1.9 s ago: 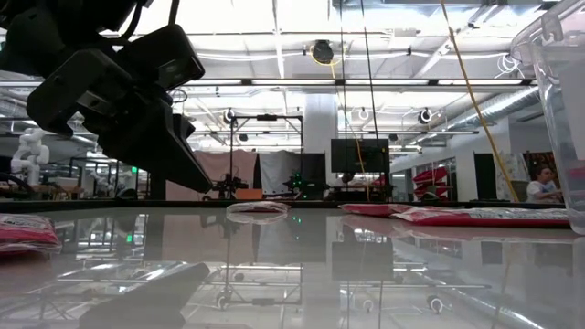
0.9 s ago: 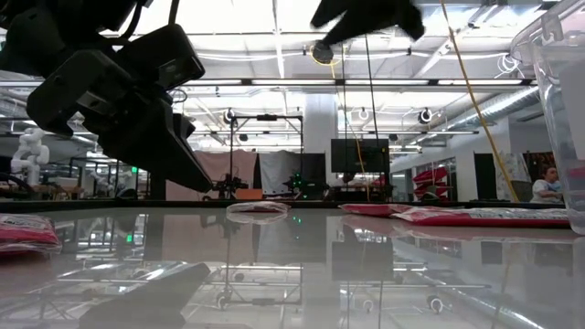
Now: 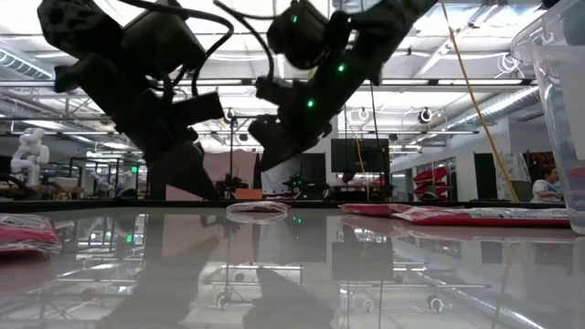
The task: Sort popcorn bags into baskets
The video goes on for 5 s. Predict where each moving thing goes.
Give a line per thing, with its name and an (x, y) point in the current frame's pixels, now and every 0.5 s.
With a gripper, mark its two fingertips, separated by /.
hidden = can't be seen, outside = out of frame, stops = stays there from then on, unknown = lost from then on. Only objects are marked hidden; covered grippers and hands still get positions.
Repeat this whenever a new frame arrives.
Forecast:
red popcorn bag: (258, 208) (258, 208) (258, 208) (260, 209) (257, 210) (252, 210) (249, 210) (250, 204) (247, 180) (249, 160) (254, 149)
robot's left gripper: (217, 195)/(218, 197) (191, 205)/(192, 207) (187, 206)/(188, 208) (201, 198)/(202, 200) (215, 191)/(216, 197) (214, 185)/(214, 205) (214, 203)/(211, 215) (212, 206)/(212, 206) (222, 149)/(222, 149) (221, 119)/(221, 119) (233, 99)/(233, 99)
robot's right gripper: (262, 168)/(271, 164) (269, 190)/(278, 184) (265, 205)/(276, 197) (278, 217)/(279, 216) (264, 223)/(264, 223) (253, 223)/(253, 223) (247, 219)/(247, 219) (240, 184)/(240, 184) (259, 122)/(266, 120) (264, 138)/(277, 134) (269, 146)/(273, 145)

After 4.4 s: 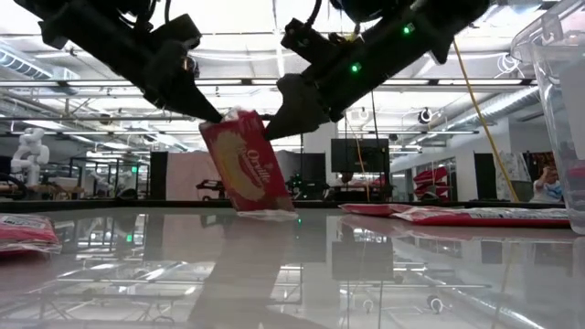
red popcorn bag: (248, 163) (253, 152) (254, 147) (263, 128) (277, 96) (285, 61) (281, 23) (271, 6) (266, 3) (270, 26) (276, 72)
robot's left gripper: (220, 119)/(220, 119) (230, 104)/(231, 104) (235, 96)/(235, 95) (226, 108)/(231, 102) (209, 112)/(213, 108) (197, 107)/(197, 92) (211, 78)/(210, 50) (239, 43)/(238, 18) (244, 17)/(243, 10) (241, 28)/(240, 27) (235, 93)/(235, 92)
robot's right gripper: (264, 137)/(277, 132) (269, 148)/(276, 147) (269, 142)/(271, 142) (272, 147)/(273, 147) (283, 124)/(284, 124) (303, 55)/(304, 55) (305, 22)/(305, 22) outside outside (301, 21)/(305, 32) (325, 17)/(330, 31)

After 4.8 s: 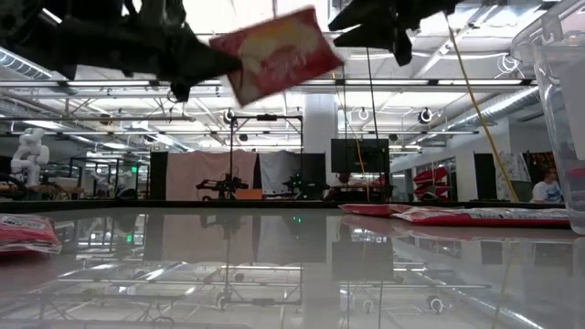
red popcorn bag: (277, 57) (274, 95) (271, 133) (276, 136) (276, 136) (313, 94) hidden hidden hidden hidden hidden
robot's left gripper: (240, 63)/(240, 62) (229, 109)/(229, 108) (224, 127)/(224, 126) (230, 133)/(230, 132) (231, 132)/(231, 130) (235, 112)/(231, 95) (229, 103)/(220, 83) (227, 102)/(220, 83) (225, 99)/(217, 81) (227, 93)/(219, 74) (227, 92)/(218, 74)
robot's right gripper: (328, 28)/(333, 42) (304, 23)/(309, 35) (275, 78)/(277, 84) (277, 111)/(278, 117) (296, 142)/(296, 142) (336, 99)/(335, 100) outside outside outside outside outside

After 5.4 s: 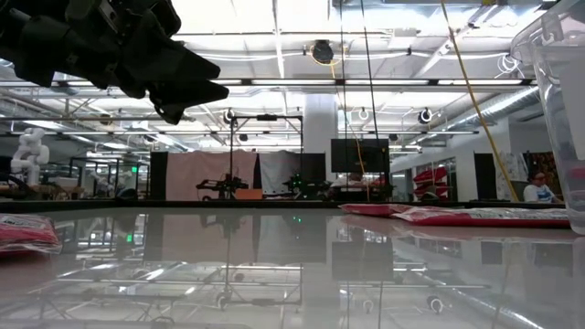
red popcorn bag: (488, 217) (488, 217) (488, 217) (488, 217) (488, 217) (488, 217) (488, 217) (486, 217) (367, 218) (346, 218) (338, 218)
robot's left gripper: (227, 92)/(218, 74) (228, 91)/(219, 72) (231, 93)/(224, 77) (233, 98)/(228, 83) (228, 113)/(223, 100) (225, 121)/(220, 110) (222, 129)/(216, 118) (222, 128)/(216, 117) (225, 121)/(219, 110) (212, 125)/(200, 124) (242, 156)/(223, 180)
robot's right gripper: outside outside outside/(540, 8) (450, 96)/(451, 99) (432, 173)/(429, 173) (402, 215)/(399, 213) (392, 200)/(392, 198) (458, 236)/(456, 232) (314, 211)/(319, 216) (347, 164)/(349, 167) (405, 207)/(405, 206)

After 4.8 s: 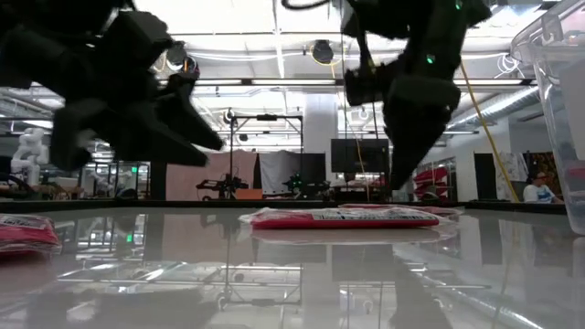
red popcorn bag: (346, 218) (324, 218) (321, 217) (320, 216) (319, 206) (319, 183) (319, 160) (319, 150) (323, 146) (329, 143) (371, 89)
robot's left gripper: (220, 145)/(204, 160) (261, 191)/(235, 223) (240, 182)/(216, 204) (263, 193)/(238, 218) (253, 200)/(252, 201) (263, 132)/(263, 132) (262, 139)/(262, 139) (264, 137)/(264, 137) (267, 133)/(267, 133) (270, 126)/(270, 125) (248, 97)/(257, 90)
robot's right gripper: (393, 189)/(393, 188) (392, 221)/(393, 223) (391, 222)/(392, 224) (388, 221)/(388, 223) (361, 161)/(365, 166) (335, 89)/(342, 93) (333, 96)/(339, 101) (317, 120)/(324, 120) (325, 143)/(330, 143) (338, 143)/(339, 144) (370, 74)/(369, 76)

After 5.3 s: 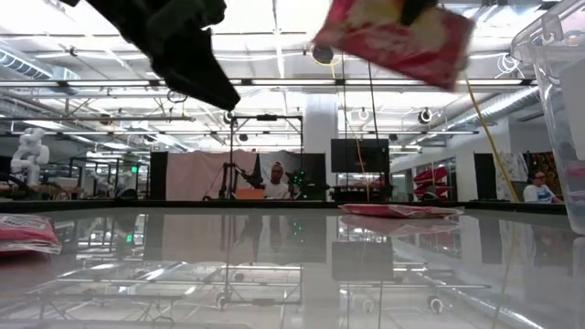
robot's left gripper: (234, 106)/(239, 100) (225, 112)/(227, 107) (219, 121)/(220, 116) (220, 119)/(221, 114) (225, 114)/(226, 109) (226, 114)/(226, 109) (227, 113)/(228, 108) (229, 110)/(230, 105) (229, 110)/(229, 106) (224, 117)/(225, 113) (224, 117)/(225, 112)
robot's right gripper: (402, 25)/(401, 29) outside outside outside outside outside outside (447, 17)/(445, 30) (358, 108)/(362, 106) (372, 173)/(379, 167) (369, 205)/(379, 199)

